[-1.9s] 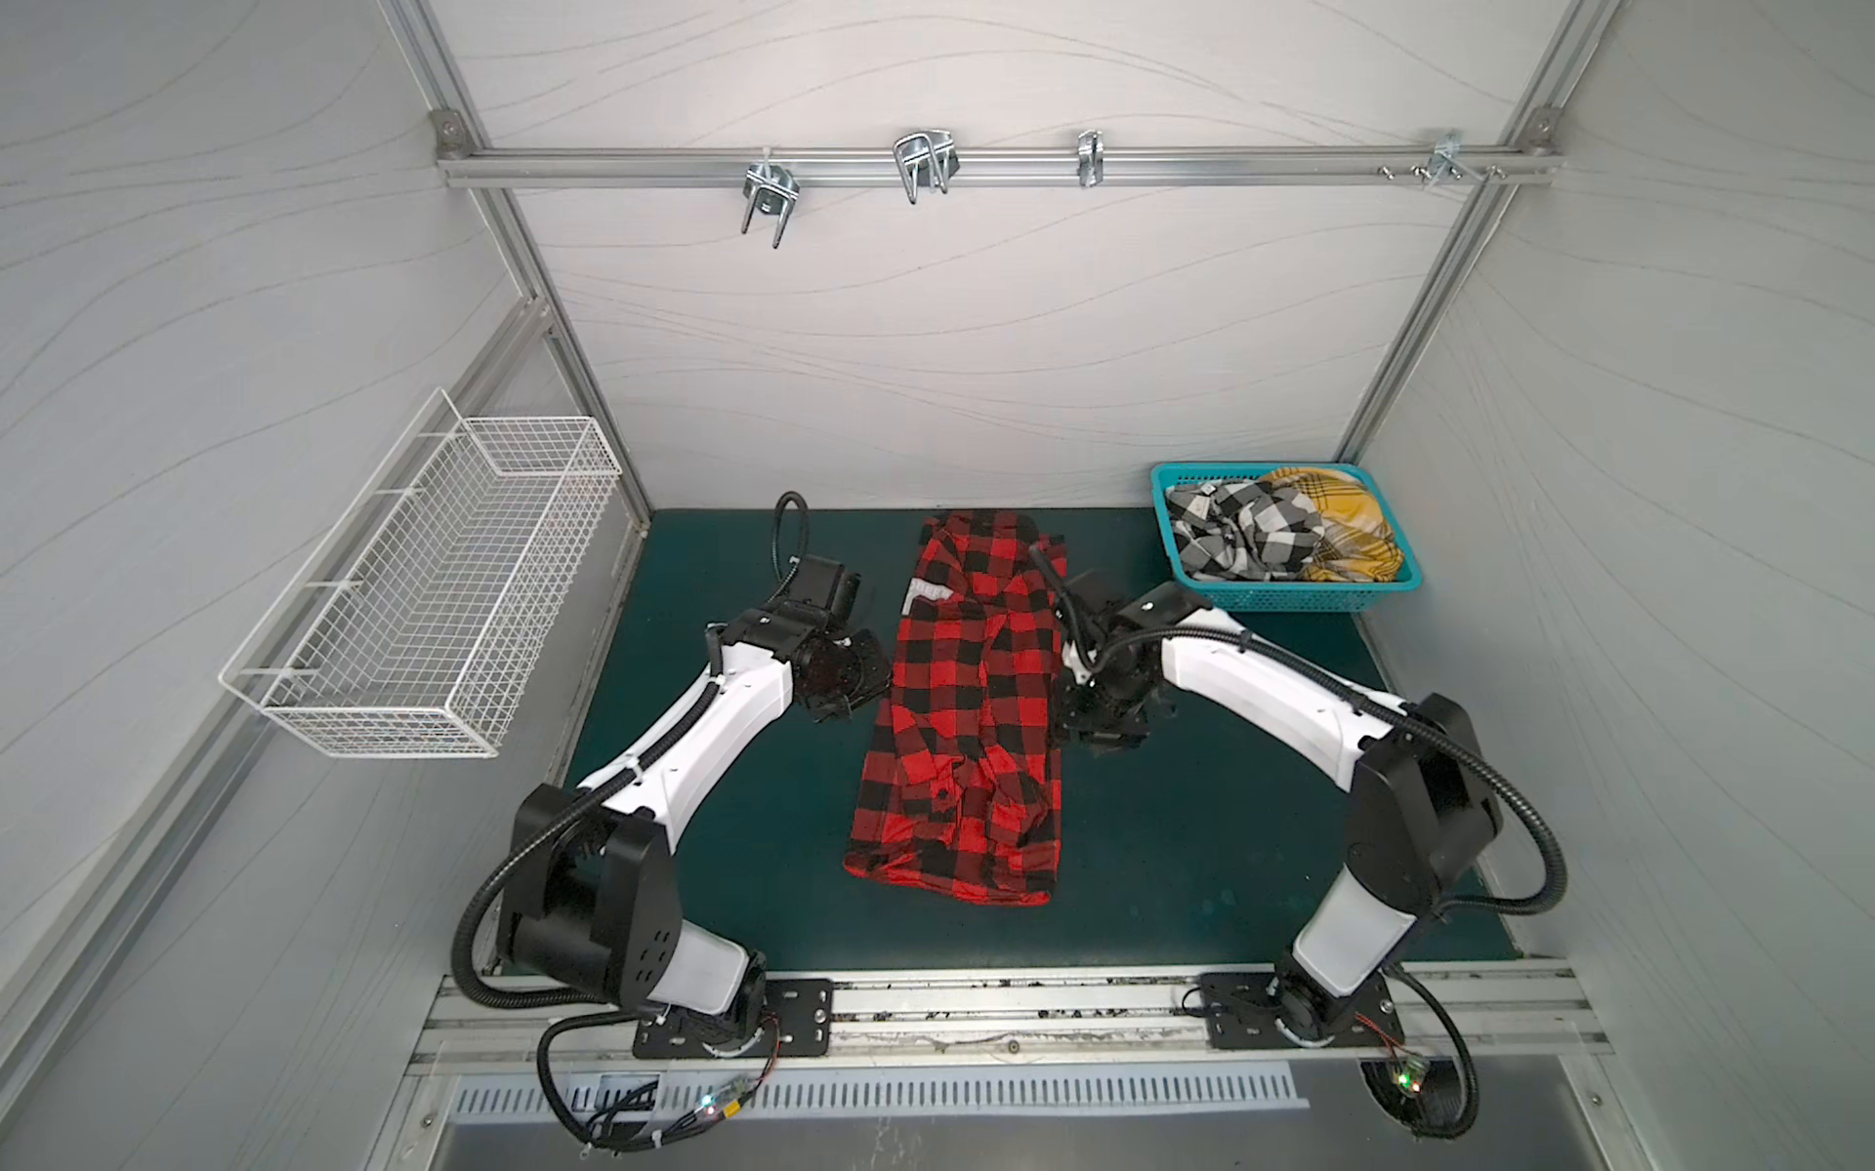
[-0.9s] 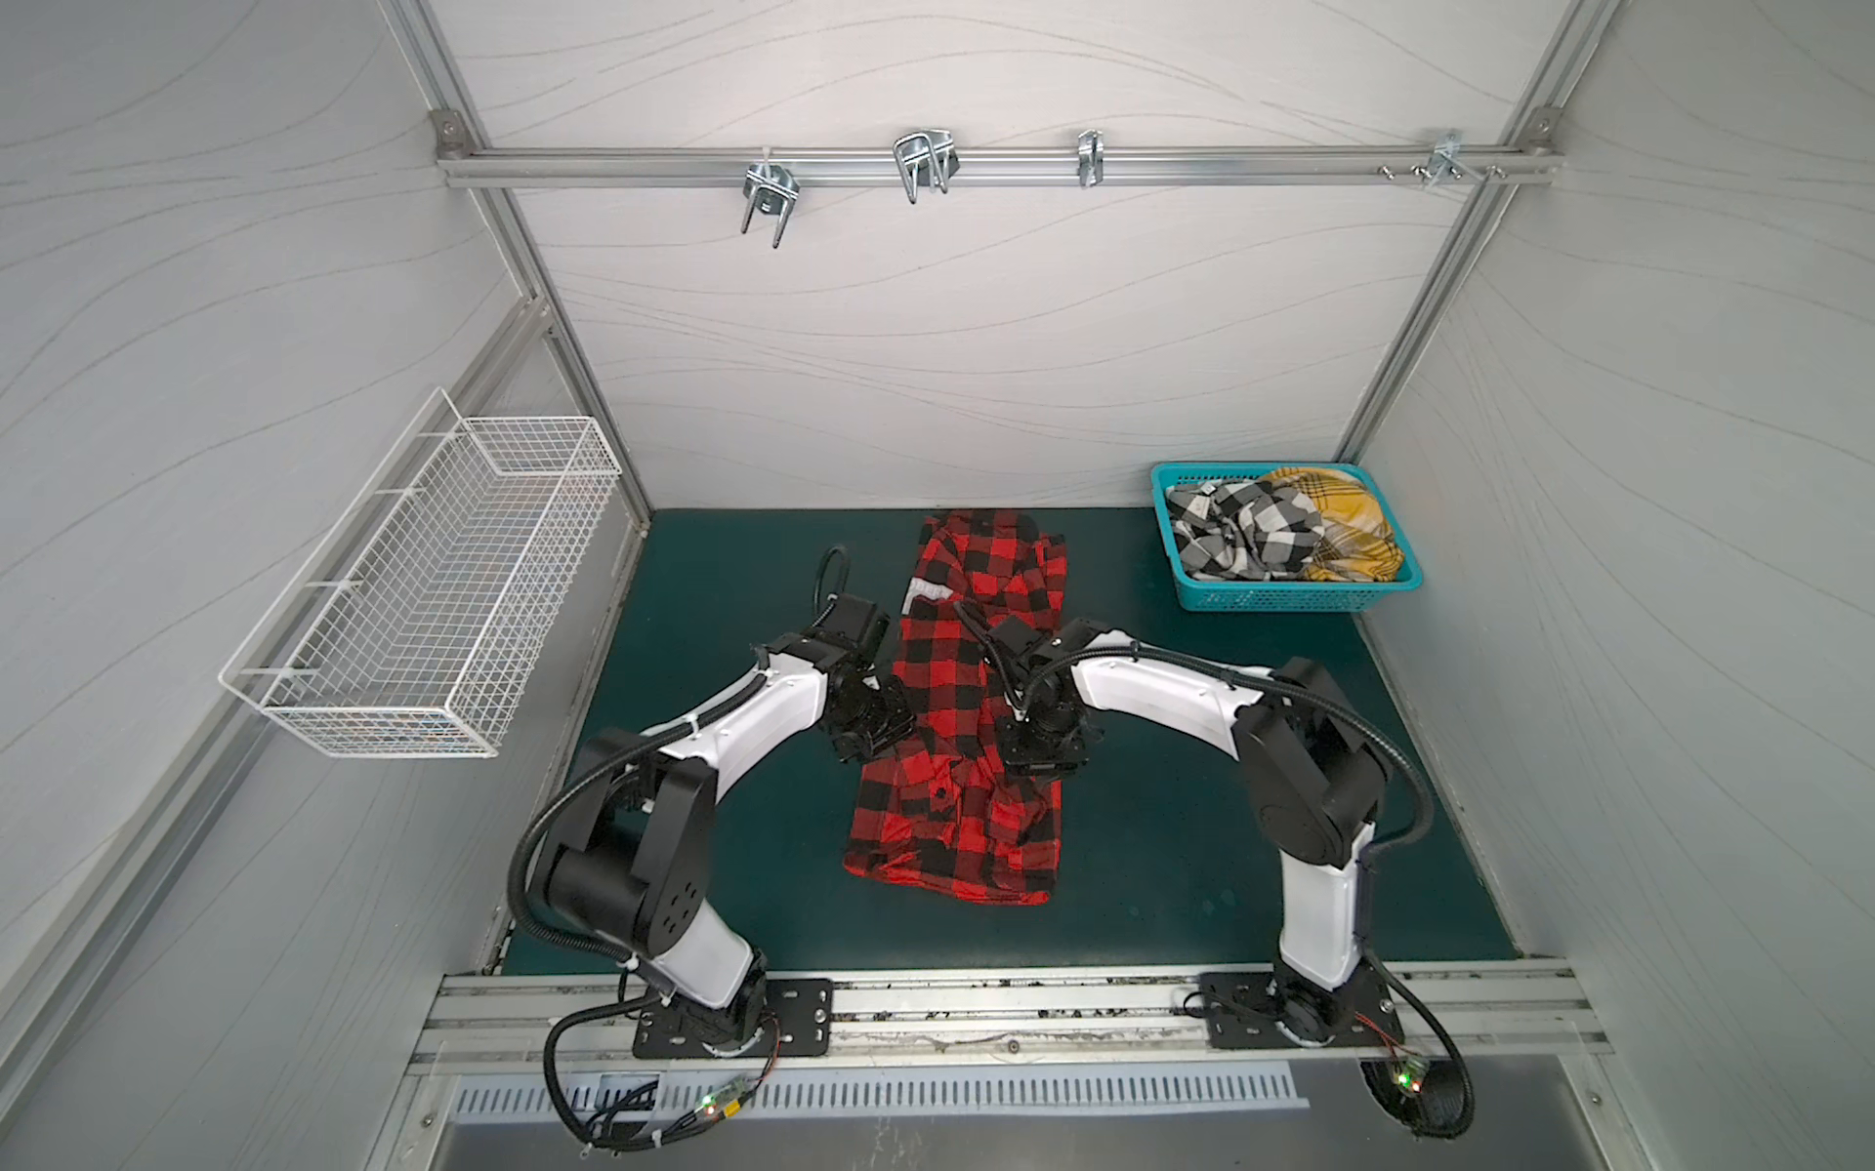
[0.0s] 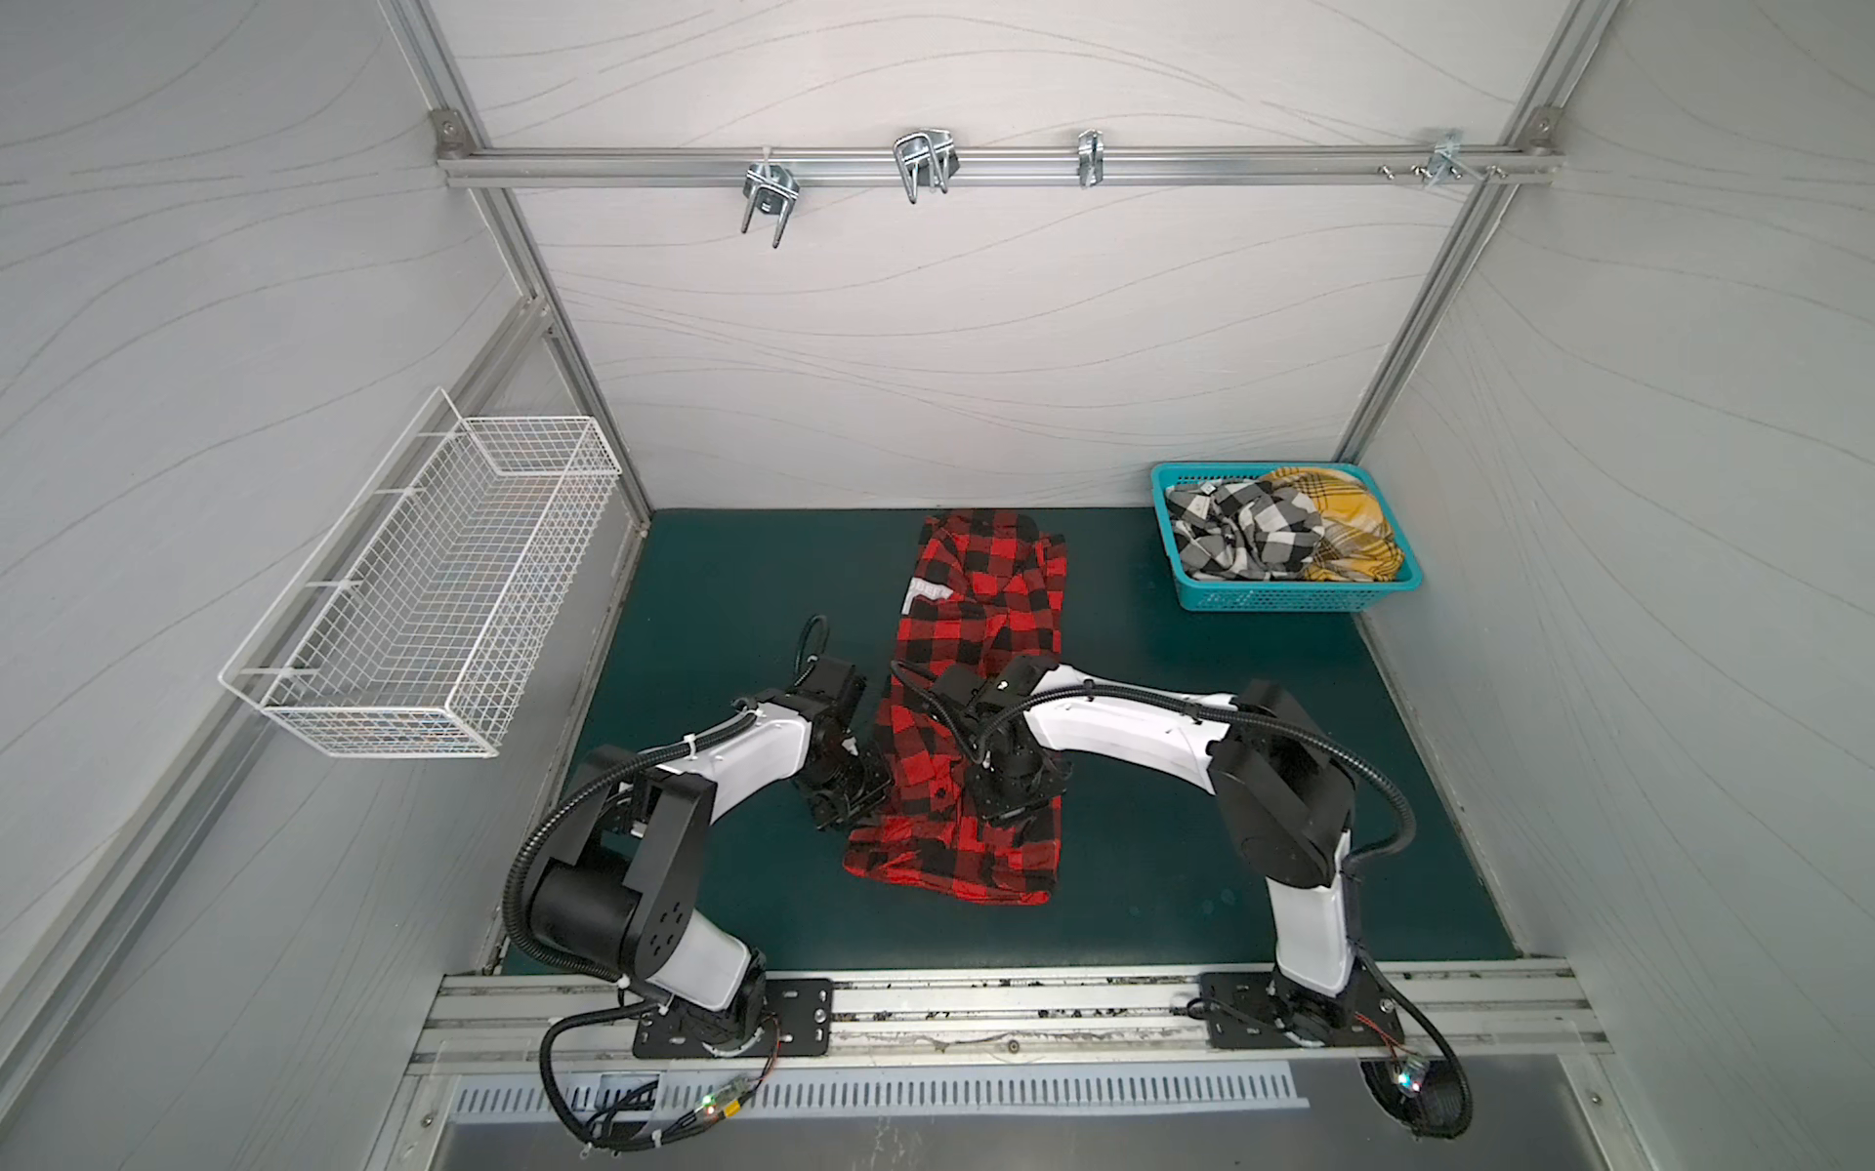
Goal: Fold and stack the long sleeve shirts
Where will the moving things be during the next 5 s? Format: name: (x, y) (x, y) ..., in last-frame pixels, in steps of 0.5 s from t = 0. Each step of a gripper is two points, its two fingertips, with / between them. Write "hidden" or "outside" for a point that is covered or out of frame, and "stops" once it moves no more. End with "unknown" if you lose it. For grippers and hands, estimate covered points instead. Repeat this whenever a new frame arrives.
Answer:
right gripper: (1025, 823)/(981, 811) (1014, 818)/(970, 811) (1005, 820)/(961, 814) (1038, 800)/(991, 796) (1046, 812)/(1001, 804) (1033, 800)/(992, 788) (1017, 779)/(979, 764) (1012, 800)/(973, 784) (1031, 806)/(986, 786) (1072, 786)/(1024, 764) (1081, 798)/(1033, 779)

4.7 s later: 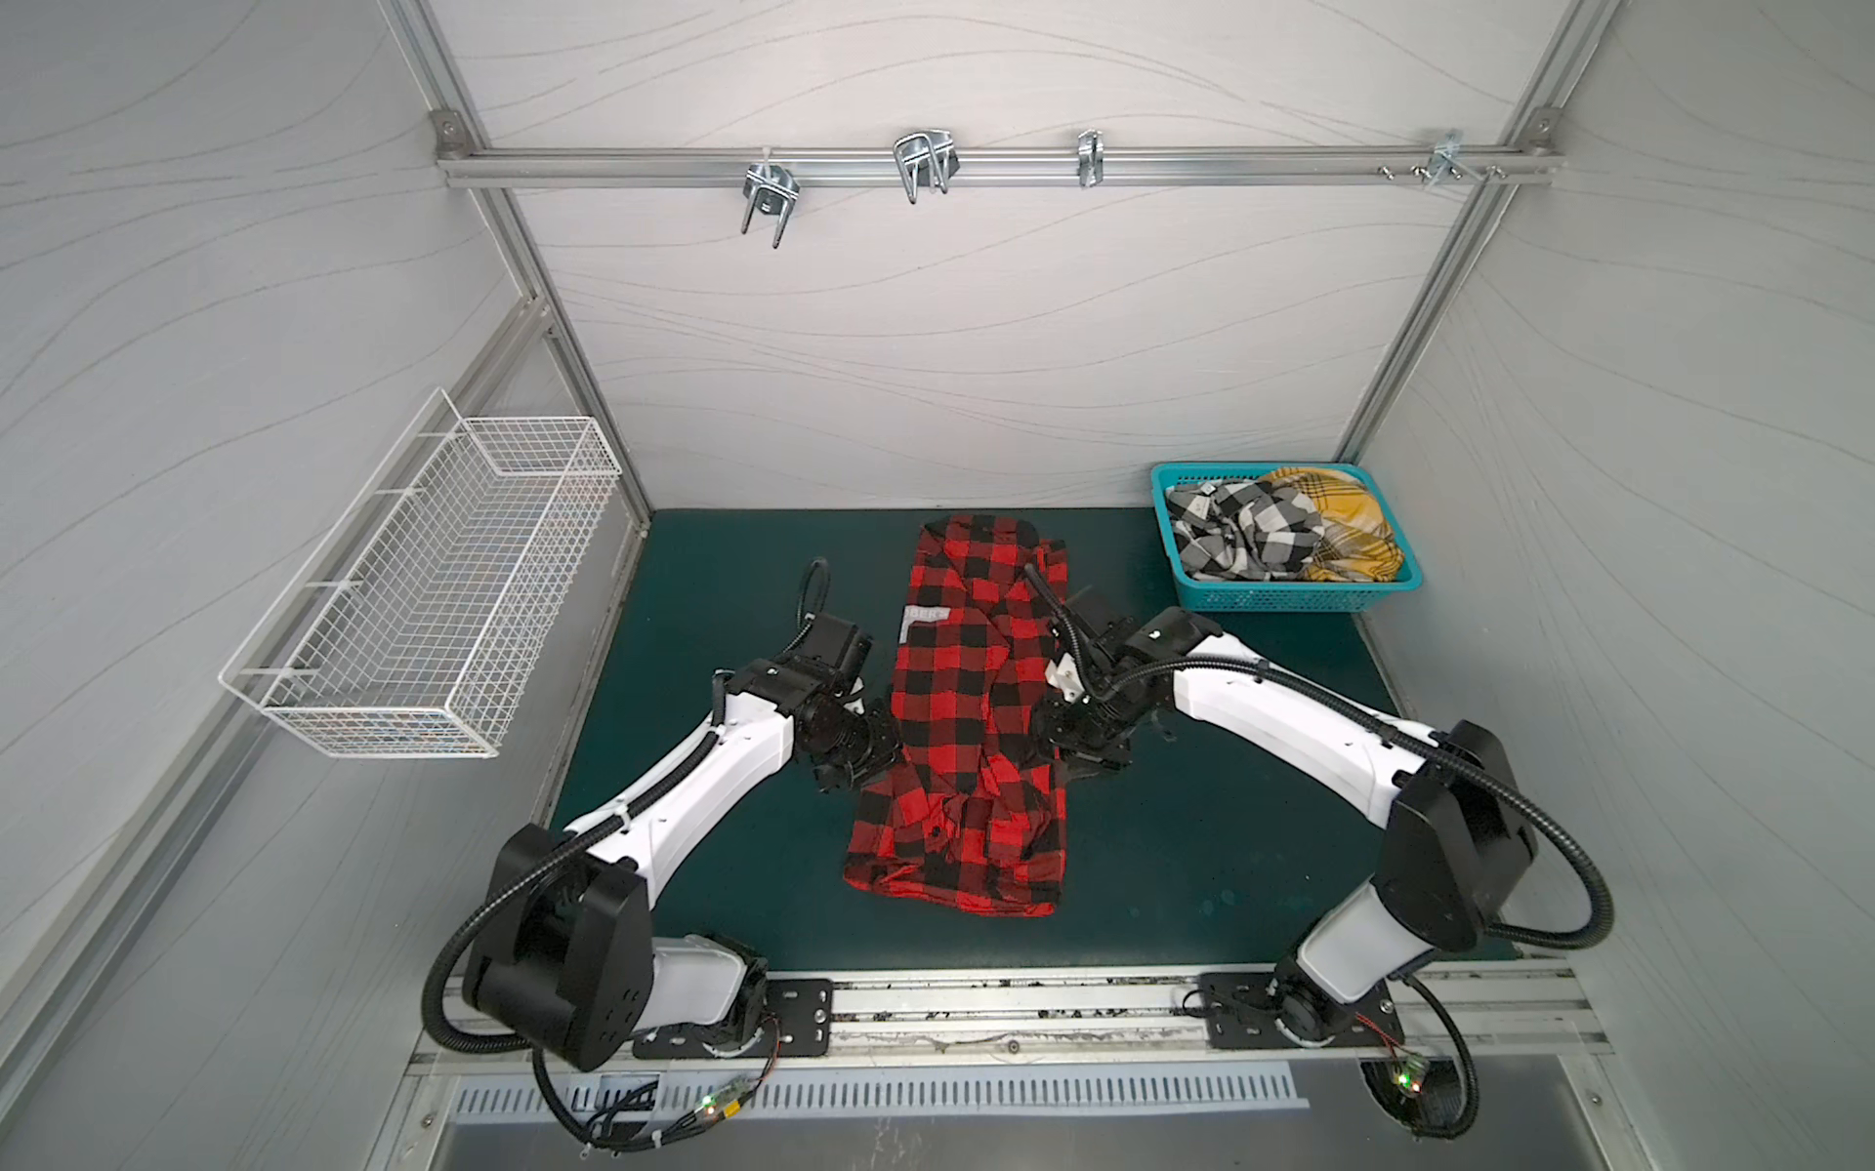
left gripper: (850, 787)/(896, 761) (857, 814)/(906, 795) (855, 820)/(905, 802) (861, 823)/(909, 804) (862, 819)/(910, 796) (877, 820)/(927, 796) (923, 849)/(976, 831) (921, 838)/(973, 820) (918, 826)/(971, 809) (871, 804)/(921, 783) (834, 844)/(885, 820)
right gripper: (1090, 776)/(1040, 752) (1075, 812)/(1028, 796) (1069, 802)/(1022, 787) (1035, 822)/(990, 809) (1051, 825)/(1004, 807) (1107, 818)/(1057, 793) (1105, 837)/(1063, 814) (1093, 833)/(1050, 807) (1082, 828)/(1036, 800) (1077, 850)/(1029, 817) (1073, 889)/(1023, 857)

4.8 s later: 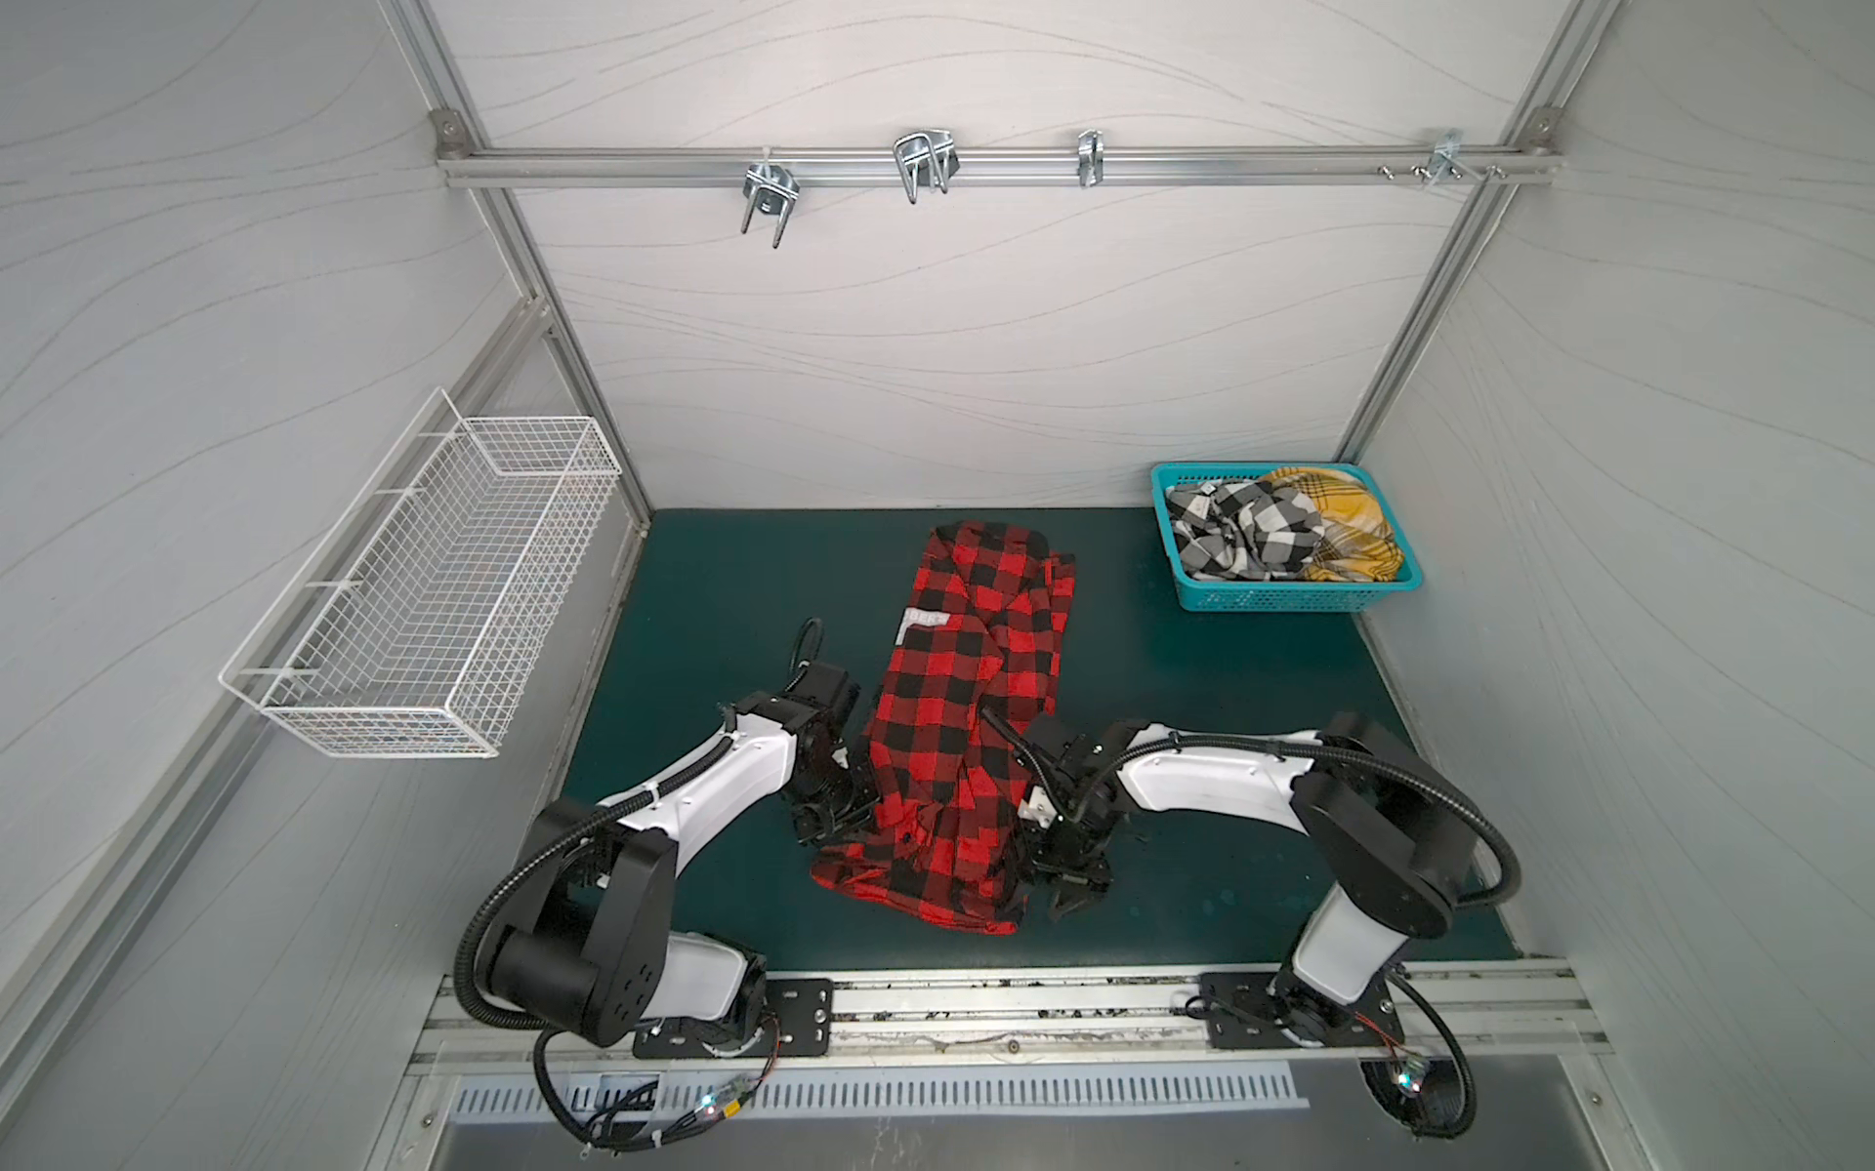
left gripper: (820, 846)/(873, 823) (855, 841)/(904, 817) (850, 856)/(901, 827) (815, 889)/(870, 850) (829, 896)/(879, 855) (849, 896)/(896, 855) (861, 895)/(905, 855) (851, 889)/(897, 849) (847, 882)/(894, 841) (868, 879)/(913, 844) (876, 881)/(923, 846)
right gripper: (1066, 908)/(1014, 872) (1083, 862)/(1037, 834) (1103, 844)/(1060, 818) (1104, 867)/(1061, 837) (1080, 882)/(1043, 850) stops

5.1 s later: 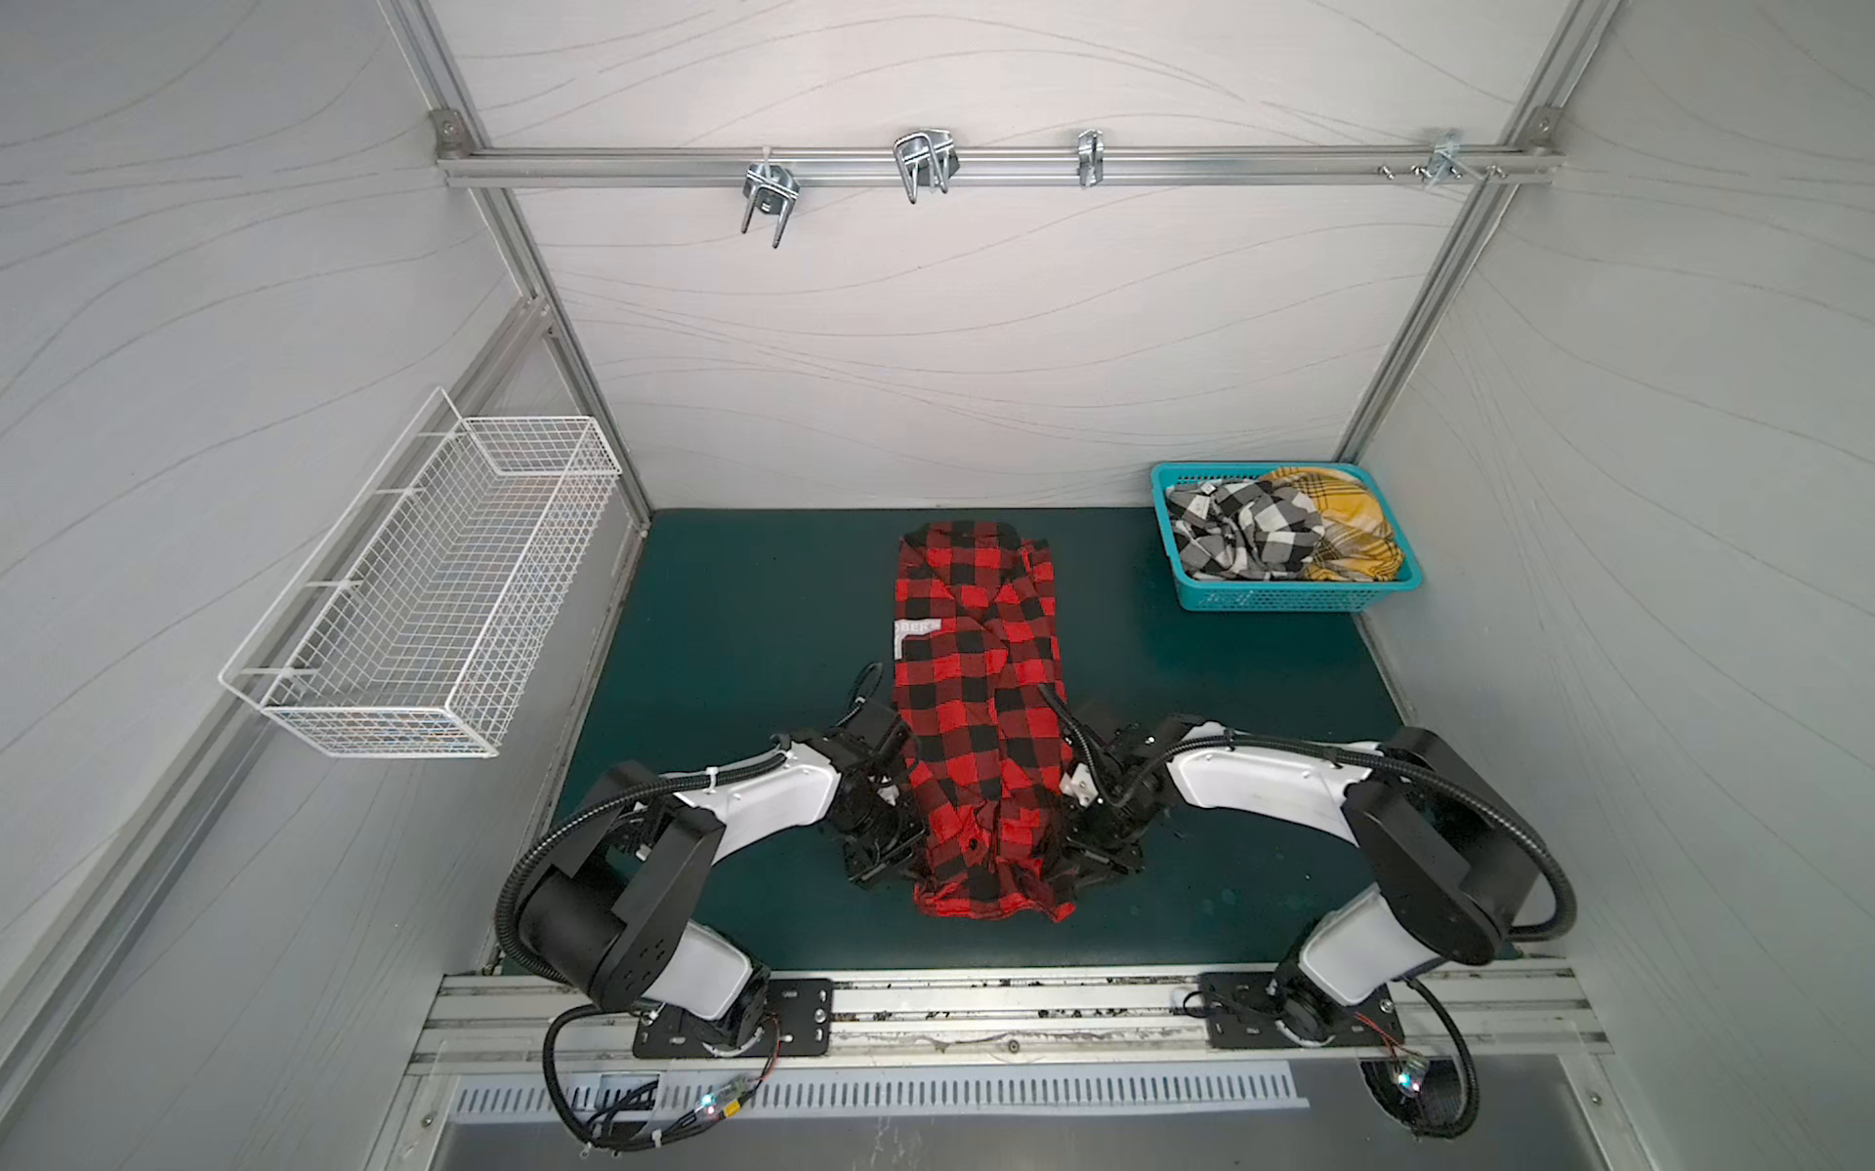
red and black plaid shirt: (981, 720) (981, 720) (981, 723) (984, 744) (986, 715) (984, 676) (984, 670) (983, 675) (976, 697) (971, 713) (970, 717)
left gripper: (876, 881)/(923, 846) (883, 878)/(923, 850) (891, 874)/(919, 855) (894, 894)/(910, 884) (892, 830)/(905, 823) (906, 690)/(918, 683) (920, 667)/(943, 650) (927, 713)/(965, 687) (920, 735)/(958, 711) (883, 723)/(926, 695) (875, 714)/(919, 686)
right gripper: (1072, 887)/(1046, 861) (1078, 885)/(1061, 866) (1081, 884)/(1069, 871) (1088, 905)/(1078, 893) (1090, 830)/(1082, 820) (1075, 688)/(1064, 679) (1075, 663)/(1051, 649) (1082, 707)/(1041, 688) (1058, 741)/(1019, 729) (1081, 701)/(1040, 685) (1079, 704)/(1038, 683)

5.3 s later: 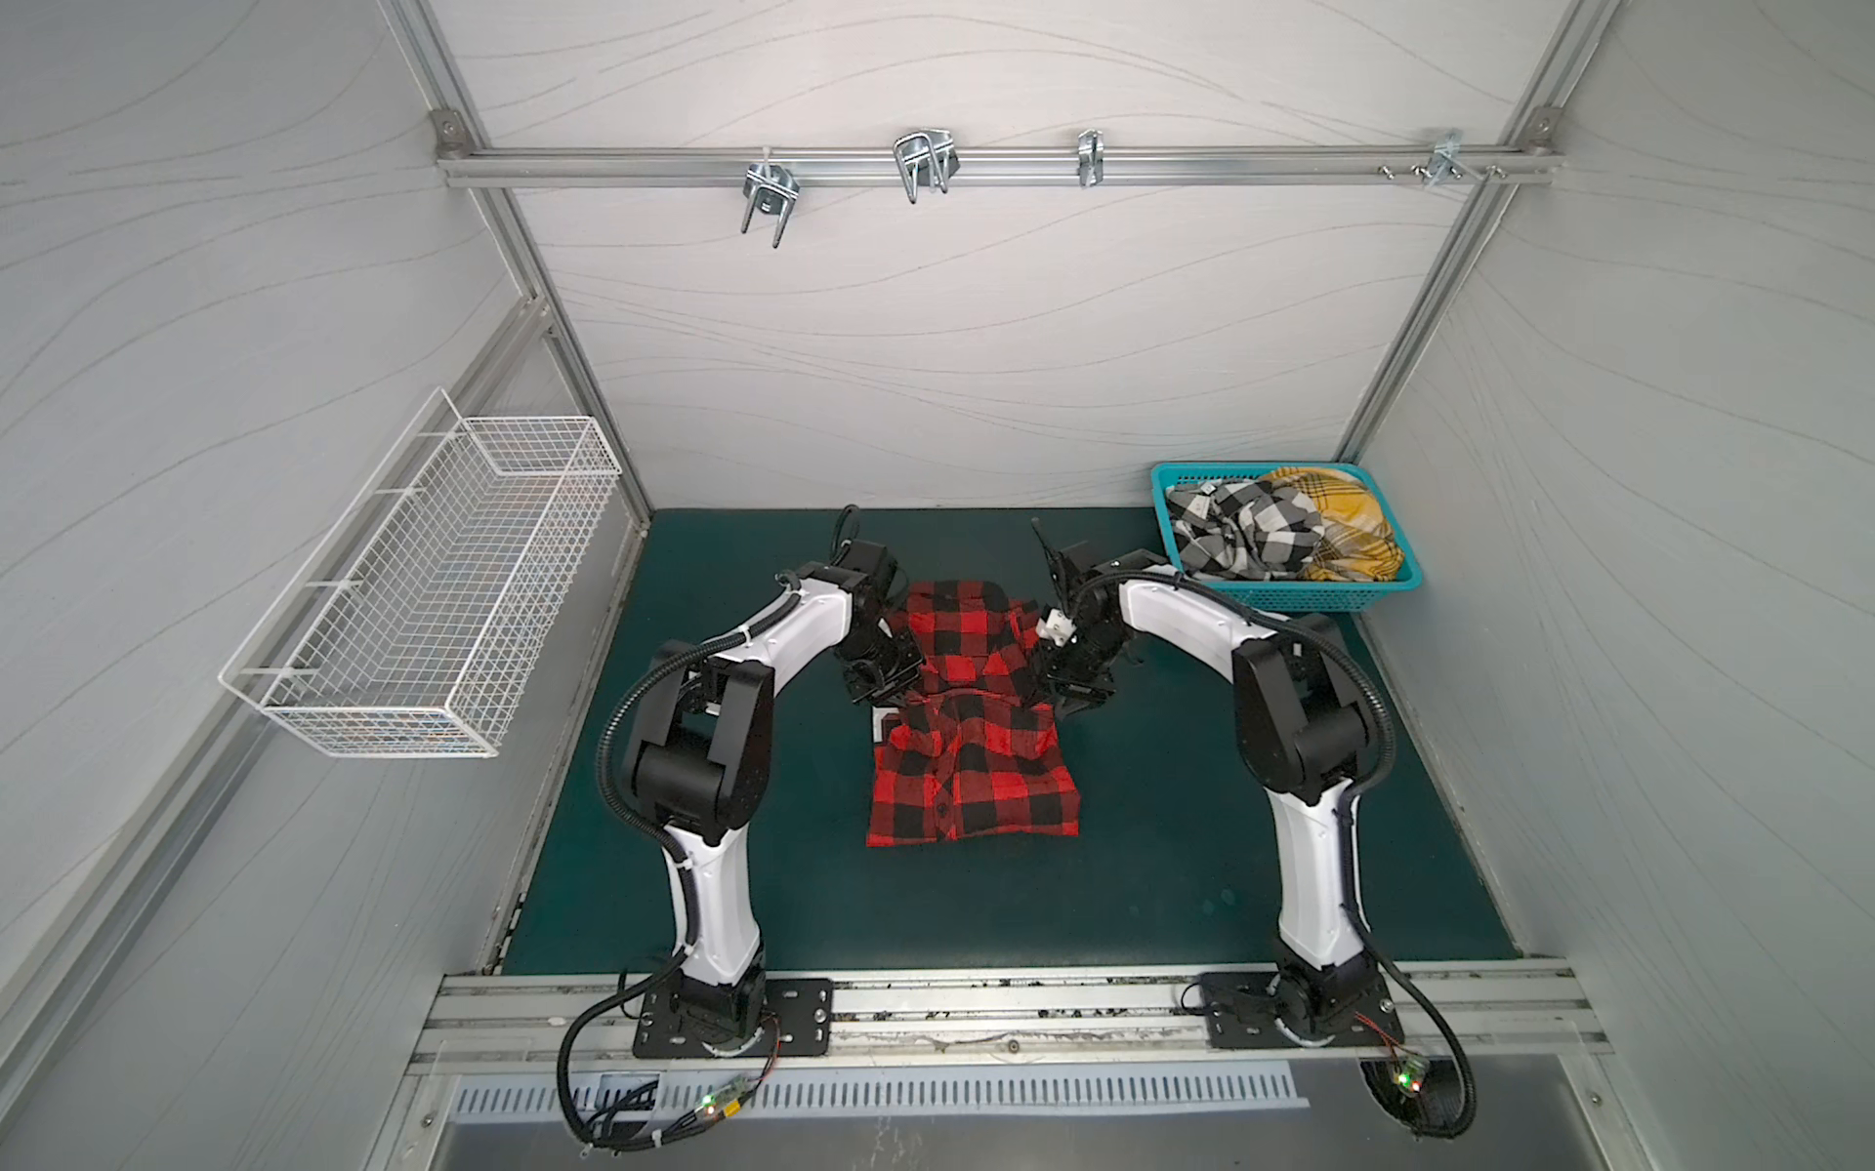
left gripper: (876, 708)/(920, 682) (870, 707)/(914, 683) (864, 696)/(911, 679) (889, 717)/(936, 701) (906, 749)/(954, 730) (901, 762)/(950, 742) (904, 781)/(952, 760) (912, 813)/(962, 792) (886, 712)/(929, 686) (879, 699)/(926, 675) (816, 758)/(870, 711)
right gripper: (1072, 714)/(1031, 691) (1051, 695)/(1016, 681) (1053, 685)/(1017, 672) (1066, 725)/(1025, 711) (1068, 778)/(1026, 766) (1051, 780)/(1012, 768) (1036, 735)/(996, 723) (1036, 732)/(997, 720) (1061, 774)/(1014, 760) (1066, 804)/(1022, 788) (1095, 797)/(1046, 772)

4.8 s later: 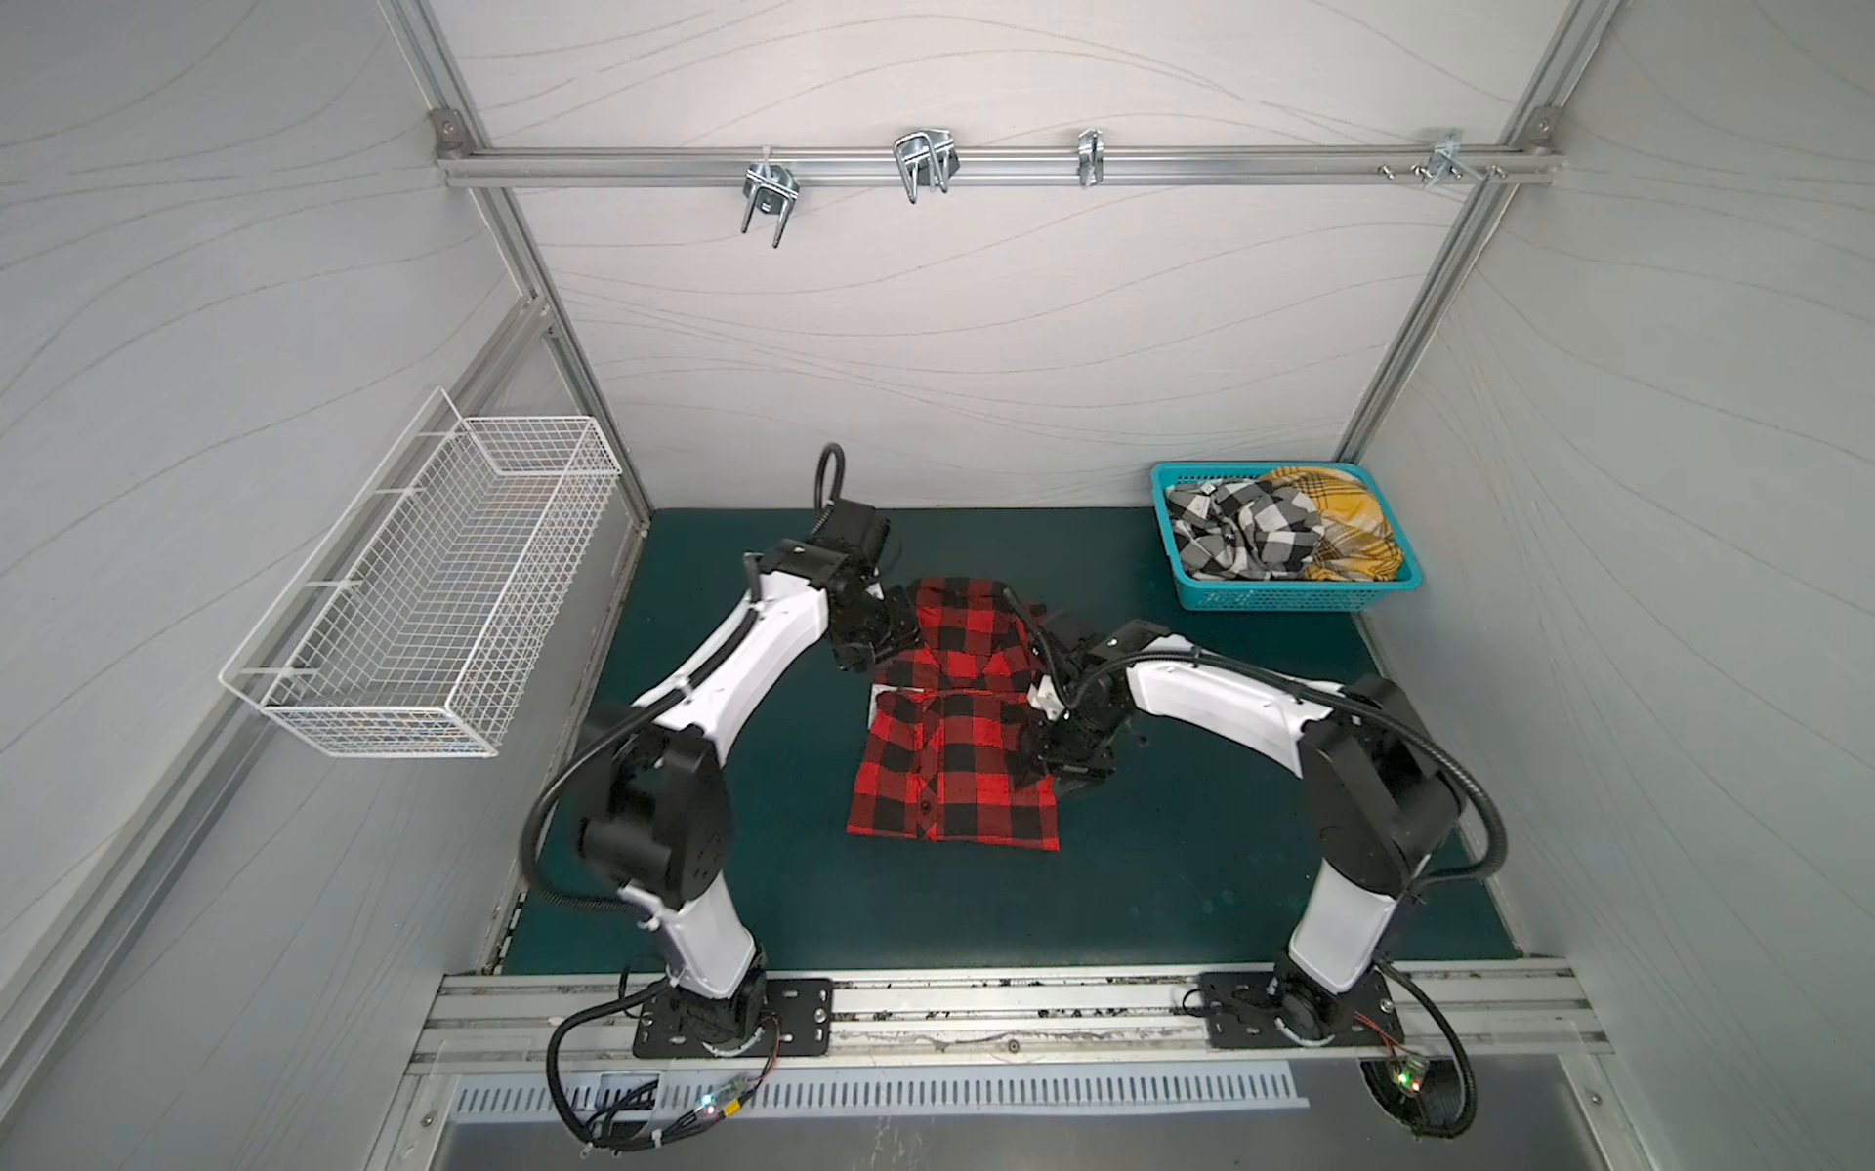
left gripper: (855, 670)/(908, 644) (770, 858)/(826, 787) (791, 861)/(838, 790) (797, 861)/(840, 788) (802, 859)/(844, 790) (798, 848)/(847, 784) (804, 844)/(849, 782) (803, 838)/(850, 782) (807, 837)/(852, 786) (820, 837)/(861, 805) (845, 827)/(866, 813)
right gripper: (1069, 785)/(1022, 764) (1125, 811)/(1072, 782) (1105, 855)/(1058, 817) (1089, 847)/(1048, 815) (1081, 840)/(1044, 811) (1102, 823)/(1069, 793) (1102, 823)/(1069, 788) (1083, 837)/(1051, 809) (1071, 838)/(1041, 814) stops

